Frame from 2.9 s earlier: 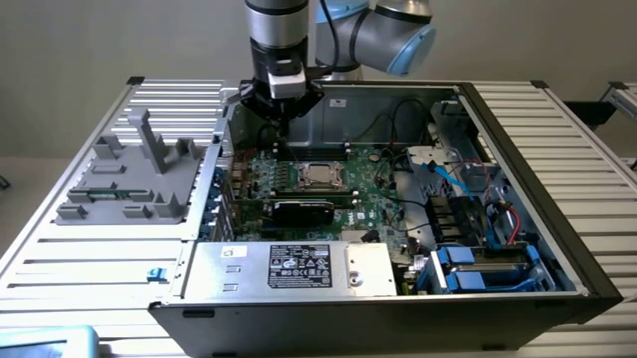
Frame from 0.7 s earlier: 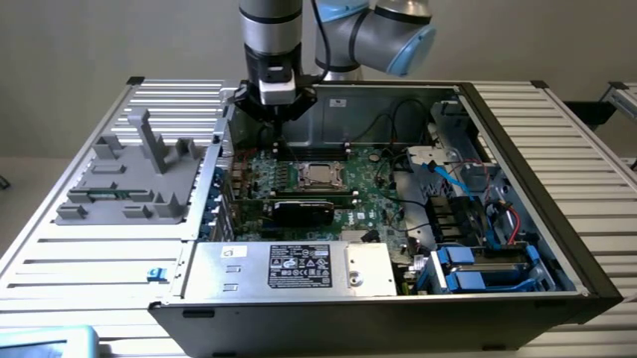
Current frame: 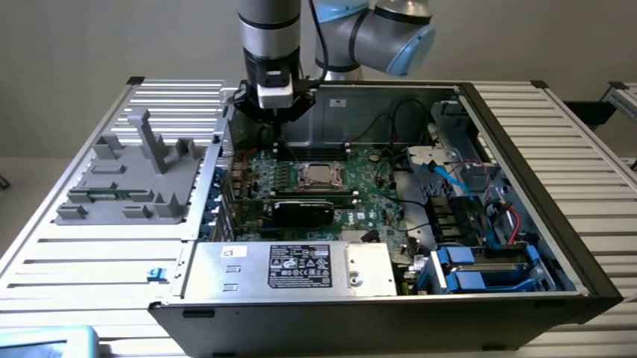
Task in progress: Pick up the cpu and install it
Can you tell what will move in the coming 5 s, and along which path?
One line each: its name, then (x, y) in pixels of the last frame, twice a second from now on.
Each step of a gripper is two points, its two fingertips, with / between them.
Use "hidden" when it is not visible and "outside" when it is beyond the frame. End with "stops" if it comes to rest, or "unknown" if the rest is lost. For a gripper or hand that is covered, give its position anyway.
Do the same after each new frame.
thin metal CPU socket lever: (289, 149) (289, 149) (289, 149) (289, 149) (289, 149) (290, 149) (293, 149) (296, 148) (301, 149) (311, 152) (311, 152)
gripper: (276, 135)/(276, 135) (276, 137)/(276, 137) (274, 136)/(275, 136) (275, 138)/(275, 138) (275, 138)/(275, 138) (277, 138)/(277, 138) (282, 138)/(282, 138) (287, 138)/(288, 138) (293, 137)/(293, 137) (299, 137)/(300, 137) (300, 137)/(300, 137)

